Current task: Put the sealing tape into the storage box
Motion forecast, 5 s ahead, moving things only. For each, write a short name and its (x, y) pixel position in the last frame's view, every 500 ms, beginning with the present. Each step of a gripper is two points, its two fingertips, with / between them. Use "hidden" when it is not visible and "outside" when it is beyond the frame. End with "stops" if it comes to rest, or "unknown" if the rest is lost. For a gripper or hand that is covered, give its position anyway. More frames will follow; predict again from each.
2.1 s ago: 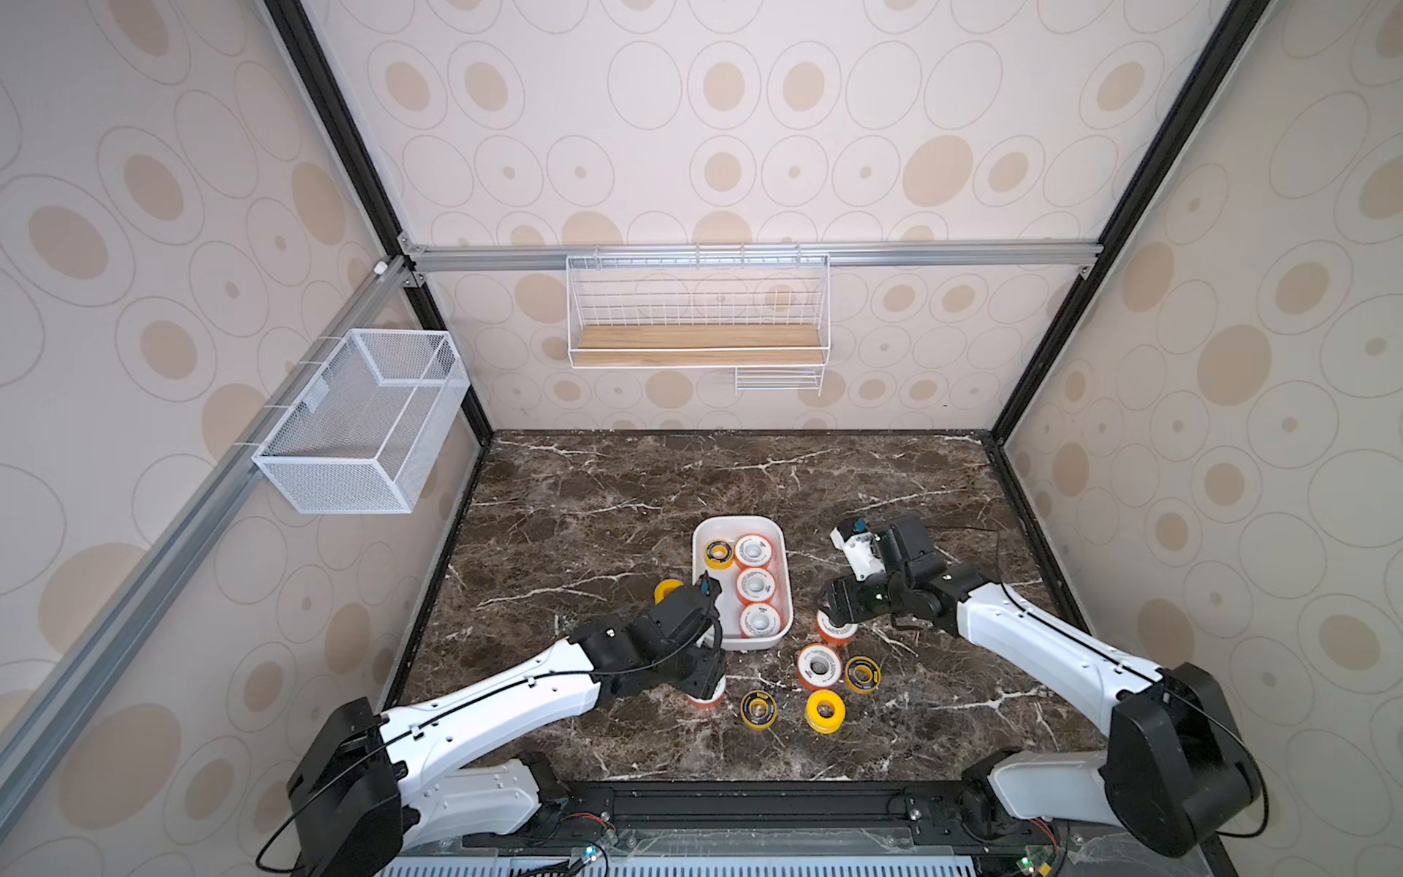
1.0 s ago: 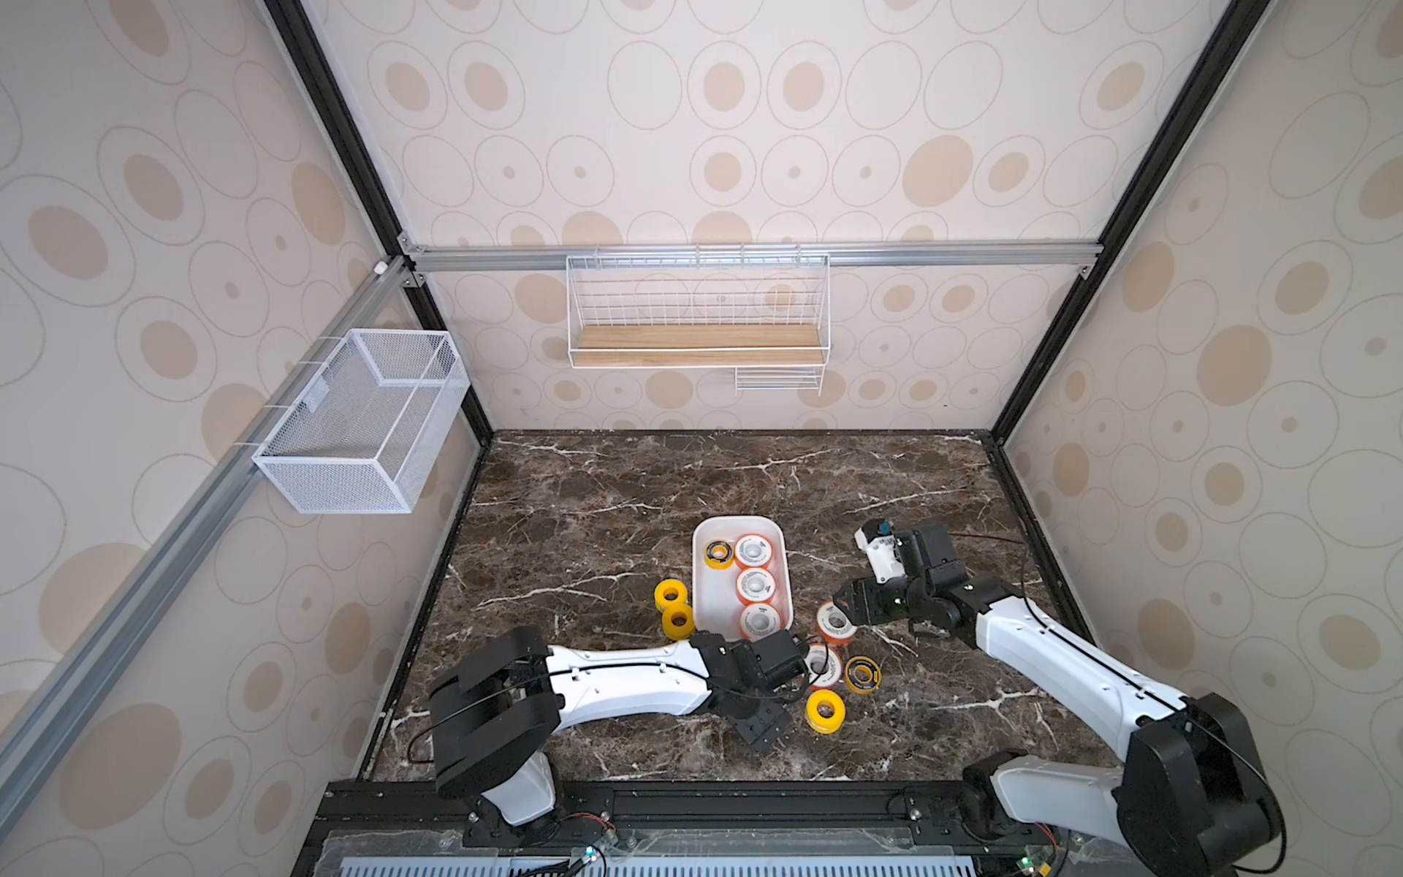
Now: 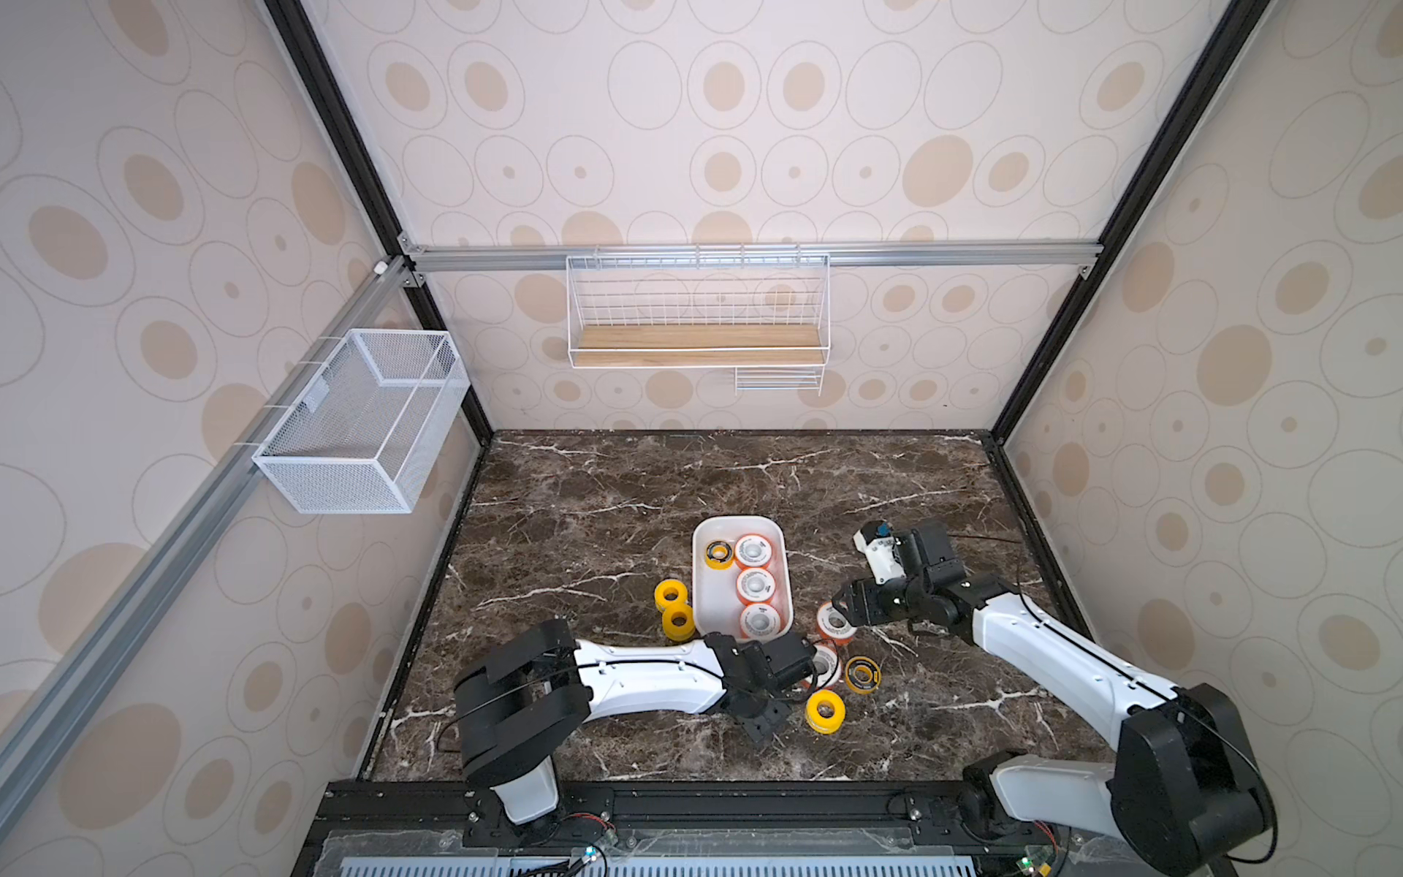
robot's left gripper: (751, 694)/(773, 722) (739, 660)/(764, 685) (706, 589)/(737, 606) (699, 565)/(729, 578) (703, 564)/(731, 579) (703, 564)/(731, 580) (705, 561)/(732, 578) (705, 563)/(733, 580) (694, 541)/(728, 557) (621, 539)/(662, 539) (587, 572)/(644, 571)
robot's right gripper: (835, 602)/(868, 597) (815, 609)/(843, 603) (792, 587)/(813, 585) (780, 560)/(798, 560) (781, 561)/(792, 562) (780, 561)/(791, 562) (780, 561)/(791, 562) (780, 561)/(792, 563) (787, 555)/(804, 554) (824, 571)/(849, 565) (860, 616)/(890, 609)

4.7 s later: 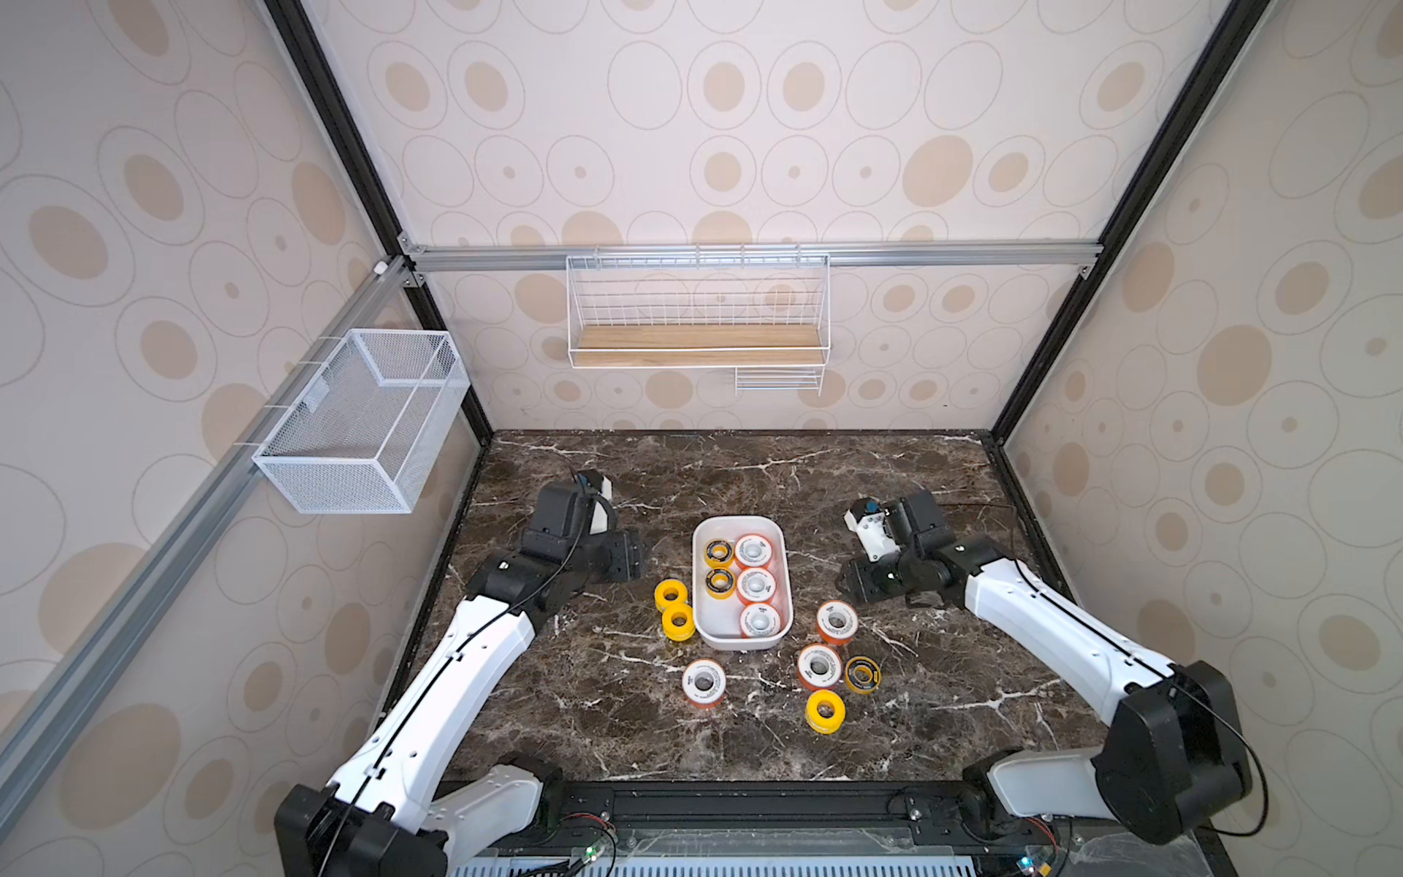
robot's left gripper: (606, 551)/(649, 548) (578, 574)/(637, 573) stops
robot's right gripper: (838, 585)/(865, 578) (864, 637)/(899, 630) (855, 675)/(901, 664) (845, 684)/(889, 671) (846, 685)/(885, 673) (852, 680)/(884, 670) (851, 661)/(885, 651) (804, 616)/(834, 605) (756, 599)/(782, 585) (722, 608)/(747, 590) (712, 620)/(736, 600)

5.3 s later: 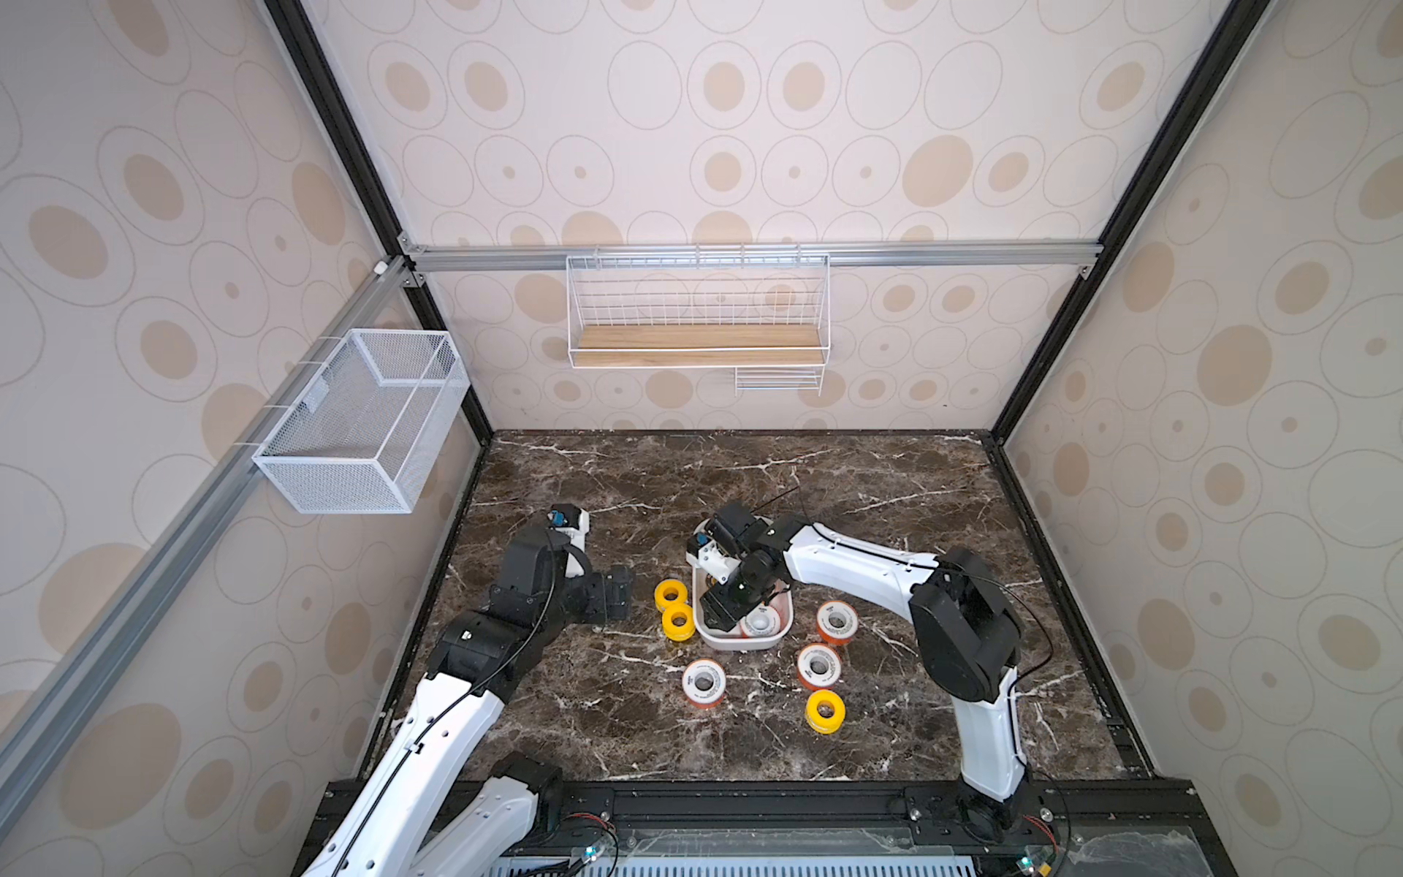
robot's left gripper: (572, 575)/(632, 576) (572, 575)/(632, 576) (572, 576)/(632, 576) (585, 583)/(643, 584) (620, 629)/(669, 625) (644, 665)/(687, 664) (659, 677)/(697, 684) (669, 674)/(699, 683) (666, 668)/(690, 676) (670, 662)/(687, 667) (658, 651)/(678, 656)
robot's right gripper: (708, 625)/(732, 604) (706, 630)/(731, 608) (710, 620)/(736, 596) (755, 598)/(784, 578) (813, 596)/(844, 585) (835, 615)/(866, 604) (842, 623)/(874, 611) (841, 624)/(874, 613) (832, 626)/(862, 615) (827, 626)/(856, 614) (821, 624)/(849, 613)

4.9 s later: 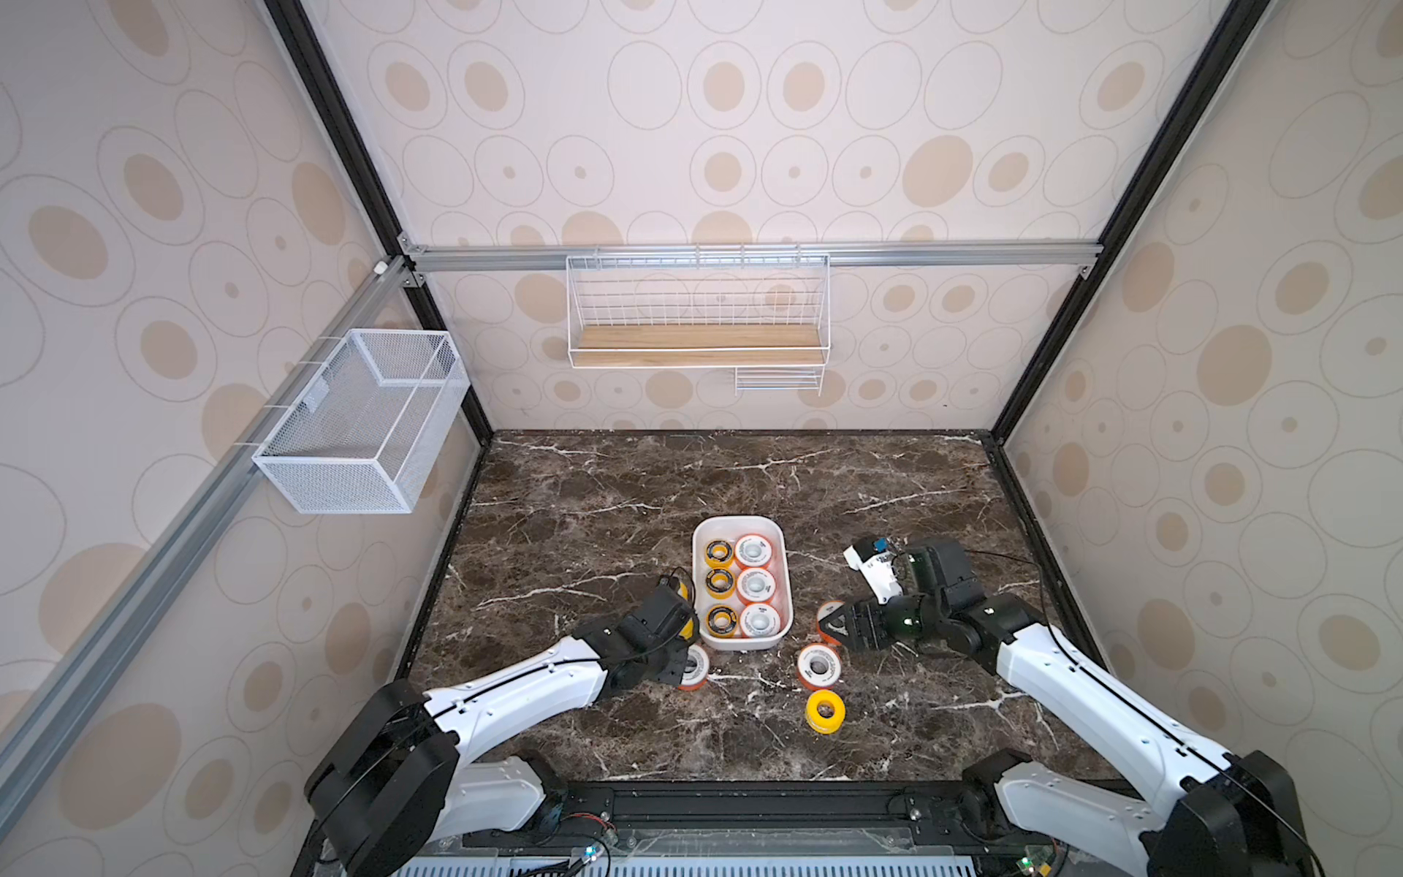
white and orange tape roll: (688, 664) (688, 671) (684, 664) (672, 632) (675, 584) (715, 553) (742, 542) stops
robot's left gripper: (659, 651)/(678, 655) (663, 662)/(686, 668) (663, 657)/(678, 660) (625, 635)/(642, 638) (652, 574)/(669, 576) (703, 537)/(719, 541) (725, 535)/(740, 538) (732, 536)/(747, 539) (735, 537)/(750, 541) (726, 534)/(753, 541) (687, 525)/(719, 533)

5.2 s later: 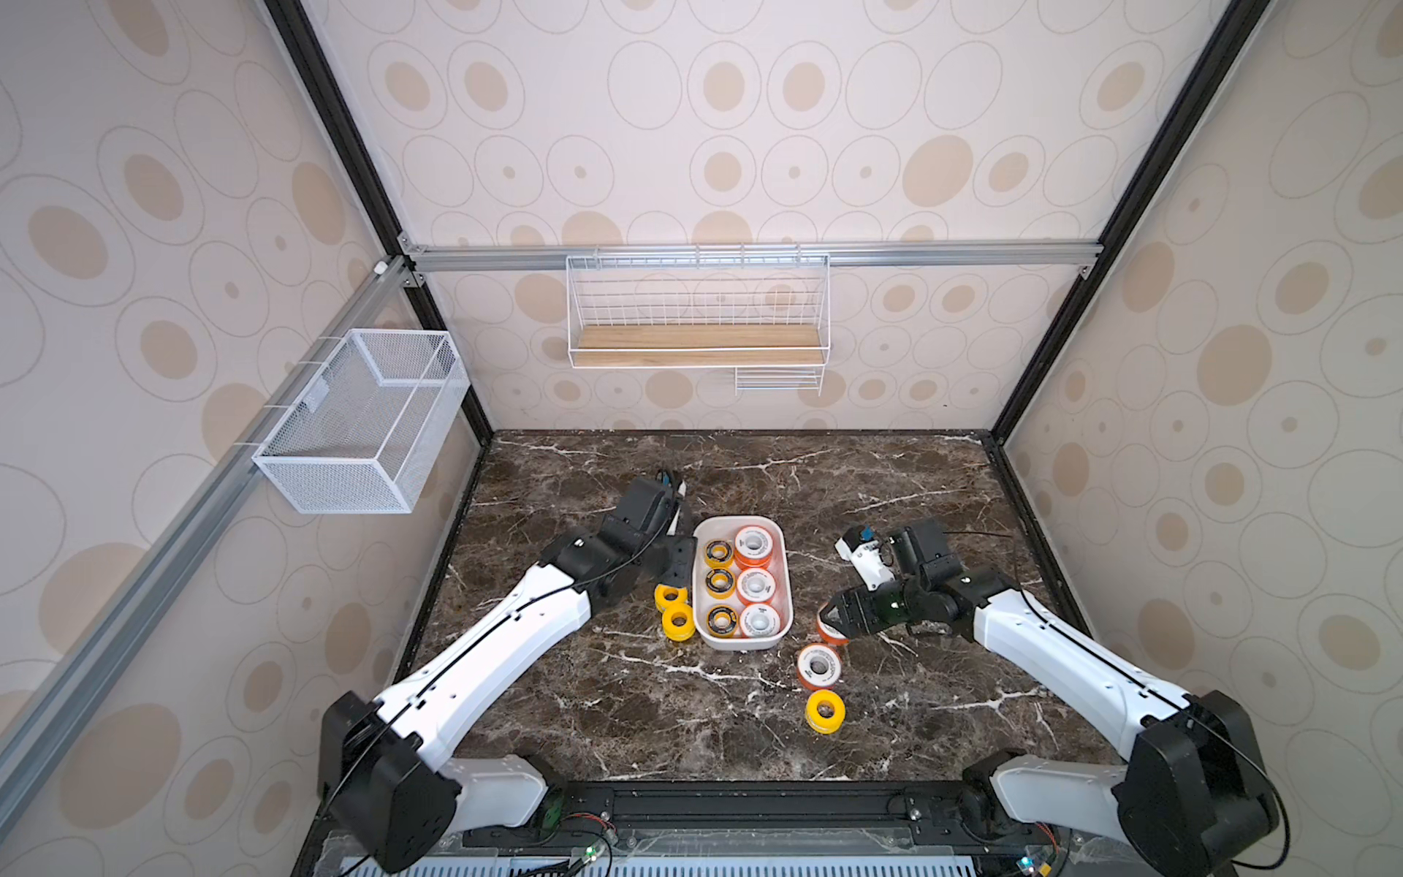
white and orange tape roll: (835, 623) (835, 623) (837, 624) (840, 625) (841, 625) (842, 617) (843, 605) (828, 589) (794, 578) (763, 577) (756, 577)
robot's left gripper: (658, 547)/(692, 554) (605, 574)/(641, 580) (595, 581)/(632, 587) stops
robot's right gripper: (823, 616)/(854, 605) (828, 622)/(861, 610) (815, 629)/(844, 617) (815, 638)/(843, 625) (819, 635)/(842, 625) (823, 629)/(838, 623) (826, 616)/(839, 612) (815, 598)/(827, 594) (773, 570)/(783, 566) (745, 585)/(754, 579) (743, 590)/(754, 583)

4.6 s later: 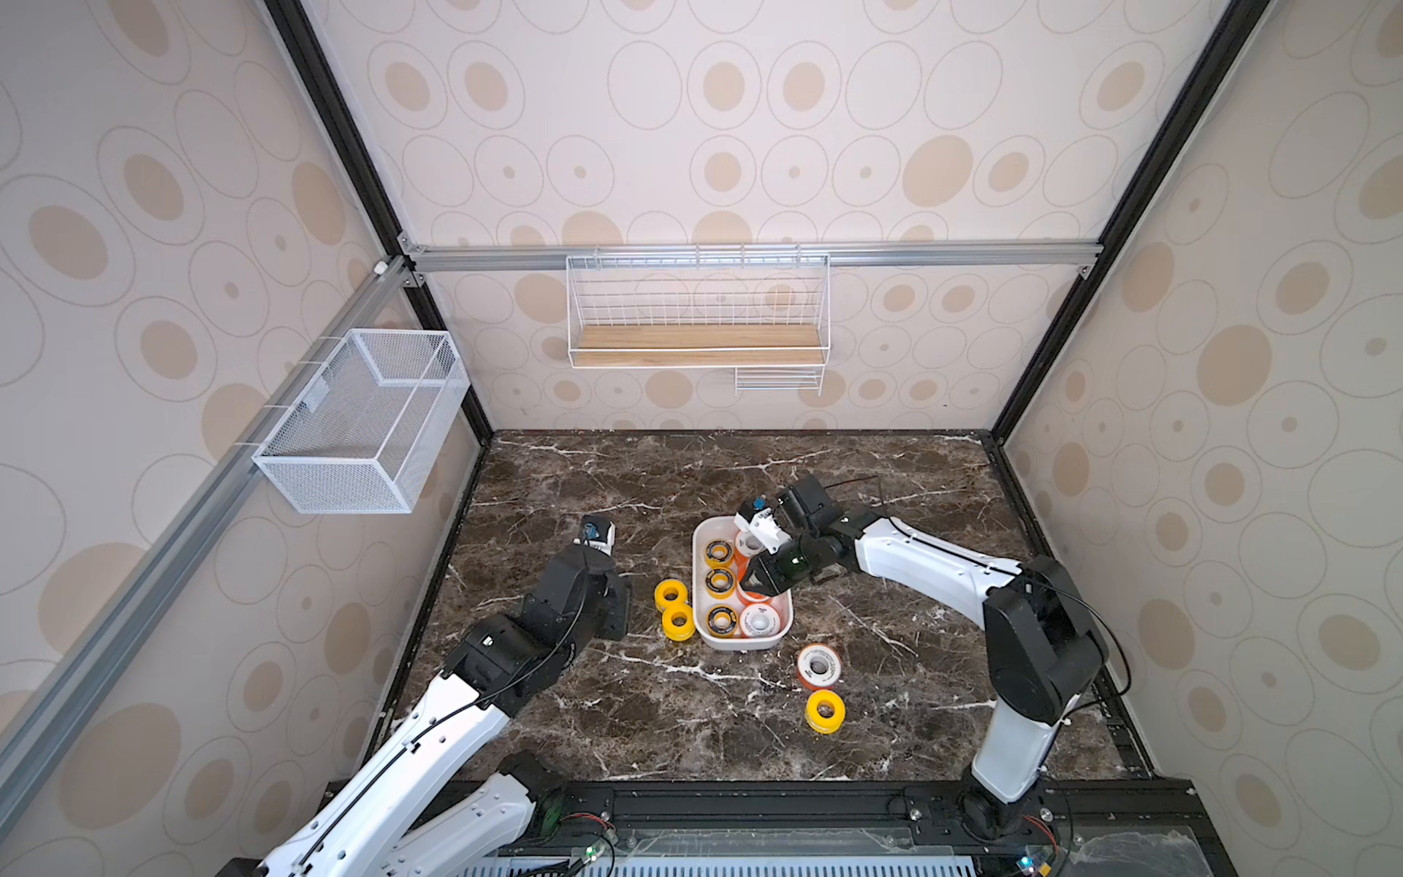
robot's left gripper: (590, 581)/(629, 588) (589, 582)/(628, 588) (589, 581)/(628, 587) (589, 581)/(628, 587) (589, 581)/(628, 587) (588, 581)/(627, 587) (588, 581)/(627, 587) (588, 581)/(627, 587) (589, 582)/(628, 588) (654, 607)/(687, 620) (752, 641)/(775, 660)
robot's right gripper: (743, 586)/(753, 580) (745, 591)/(756, 583) (745, 589)/(756, 582) (742, 589)/(753, 581) (738, 586)/(749, 578) (734, 591)/(744, 582) (739, 591)/(751, 581) (738, 594)/(759, 577) (754, 572)/(778, 556) (812, 575)/(837, 566) (857, 580)/(884, 579)

